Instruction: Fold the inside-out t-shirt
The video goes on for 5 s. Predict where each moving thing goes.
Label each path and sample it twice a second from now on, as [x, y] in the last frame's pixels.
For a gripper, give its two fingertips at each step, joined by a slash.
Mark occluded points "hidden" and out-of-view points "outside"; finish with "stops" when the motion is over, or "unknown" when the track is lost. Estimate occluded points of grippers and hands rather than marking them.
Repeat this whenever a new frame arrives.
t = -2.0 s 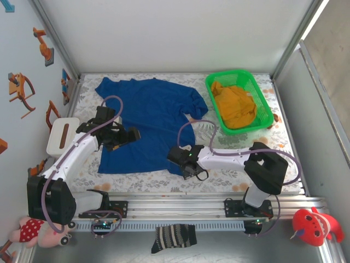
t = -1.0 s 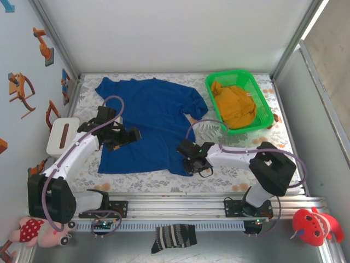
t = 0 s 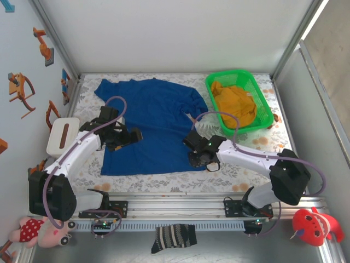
robot's left gripper: [122, 145]/[139, 139] [124, 145]/[141, 140] [124, 144]/[142, 139] [125, 143]/[142, 139] [124, 143]/[142, 139] [135, 146]/[152, 147] [160, 151]/[176, 162] [157, 150]/[174, 160] [155, 158]/[158, 160] [159, 134]/[159, 135] [158, 132]/[159, 132]
robot's right gripper: [193, 162]/[199, 160] [192, 168]/[200, 169] [195, 169]/[202, 171] [195, 169]/[201, 170] [198, 168]/[199, 169] [194, 157]/[194, 157] [194, 151]/[194, 151] [195, 150]/[195, 150] [196, 150]/[196, 150] [188, 157]/[191, 157] [148, 174]/[148, 174]

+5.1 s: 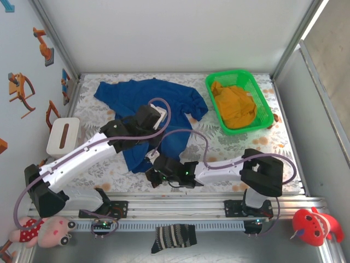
blue t-shirt: [152, 120] [152, 119] [154, 120] [166, 123] [167, 129] [166, 132] [166, 135] [166, 135] [165, 124] [165, 114] [165, 109]
robot's left gripper: [159, 130]/[159, 130] [161, 129]/[161, 129] [168, 121]/[168, 121] [197, 134]/[197, 134] [208, 126]/[208, 126] [242, 116]/[242, 116] [220, 118]/[220, 118] [147, 96]/[147, 96] [105, 117]/[105, 117] [108, 128]/[111, 124] [108, 115]/[122, 105]
robot's right gripper: [147, 173]/[147, 173] [153, 143]/[153, 143] [150, 144]/[150, 144] [153, 116]/[153, 116] [151, 122]/[157, 124] [145, 116]/[161, 122] [154, 122]/[166, 128] [160, 126]/[160, 126] [154, 105]/[154, 105] [156, 85]/[156, 85] [159, 76]/[159, 77]

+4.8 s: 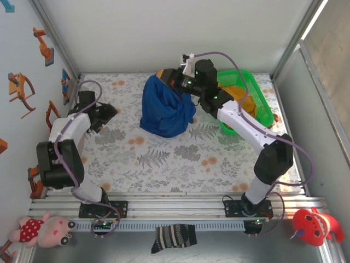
blue t-shirt: [165, 107] [165, 112] [161, 107] [148, 110] [140, 122] [141, 124] [142, 125] [142, 125] [145, 85] [147, 98] [151, 108]
robot's left gripper: [103, 124]/[114, 114] [130, 114]/[145, 106] [146, 104]/[147, 103] [119, 66]/[119, 66] [109, 127]/[112, 124] [118, 109]/[129, 101] [142, 119]/[157, 117] [151, 119]/[151, 119] [116, 44]/[116, 44] [130, 78]/[130, 78] [147, 79]/[147, 79]
robot's right gripper: [158, 75]/[158, 75] [159, 82]/[159, 82] [159, 80]/[159, 80] [180, 57]/[180, 57] [183, 105]/[183, 105] [176, 101]/[176, 101] [174, 102]/[174, 102] [174, 100]/[174, 100] [173, 48]/[173, 48] [165, 101]/[165, 101] [172, 116]/[173, 116]

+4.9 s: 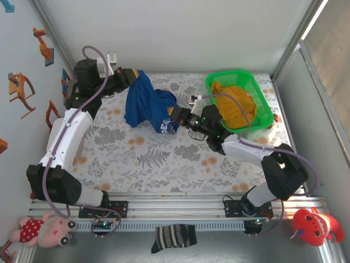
blue t-shirt: [149, 105] [159, 121] [159, 121] [159, 121] [159, 121] [159, 123] [158, 126] stops
robot's left gripper: [138, 74]/[138, 74] [165, 97]/[165, 97] [169, 99]/[169, 99] [146, 114]/[158, 110] [150, 124]/[164, 123] [155, 114]/[155, 114] [150, 91]/[150, 91] [154, 117]/[154, 117] [155, 116]/[155, 116] [154, 115]/[154, 115] [137, 122]/[144, 118]
robot's right gripper: [168, 111]/[168, 111] [185, 123]/[194, 124] [171, 122]/[181, 121] [177, 118]/[177, 118] [176, 118]/[176, 118] [185, 110]/[185, 110] [191, 109]/[191, 109] [179, 132]/[187, 132] [158, 129]/[167, 128] [159, 126]/[160, 126] [168, 123]/[168, 123]

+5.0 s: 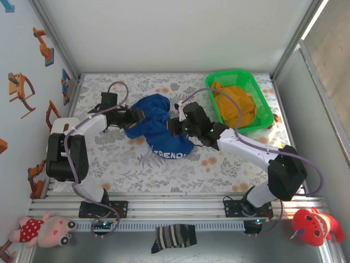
robot's left gripper: [137, 123]/[144, 118] [149, 128]/[160, 122] [156, 137]/[156, 137] [154, 141]/[154, 141] [153, 138]/[153, 138] [152, 126]/[154, 126] [139, 122]/[151, 122] [150, 122]/[163, 127] [160, 114]/[160, 114] stops
robot's right gripper: [168, 123]/[168, 123] [168, 129]/[168, 129] [173, 140]/[177, 140] [168, 132]/[176, 131] [169, 137]/[169, 137] [164, 123]/[164, 123] [168, 121]/[168, 121] [166, 121]/[167, 121] [172, 112]/[173, 112] [179, 115]/[186, 117] [163, 119]/[176, 118]

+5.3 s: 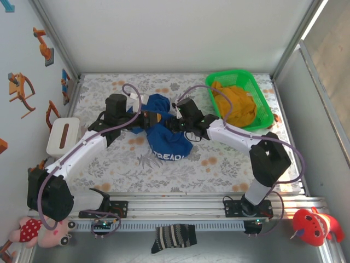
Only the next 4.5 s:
robot's left gripper: [160, 117]/[160, 117] [150, 124]/[157, 124] [144, 114]/[151, 115] [162, 120]/[165, 120] [160, 122]/[166, 122] [163, 118]/[163, 118] [159, 114]/[159, 114] stops
robot's right gripper: [169, 124]/[171, 124] [166, 120]/[166, 120] [167, 118]/[167, 118] [167, 117]/[167, 117] [167, 117]/[167, 117] [168, 121]/[172, 121] [179, 127]/[185, 128] [169, 120]/[171, 120] [163, 125]/[169, 124] [163, 118]/[168, 118]

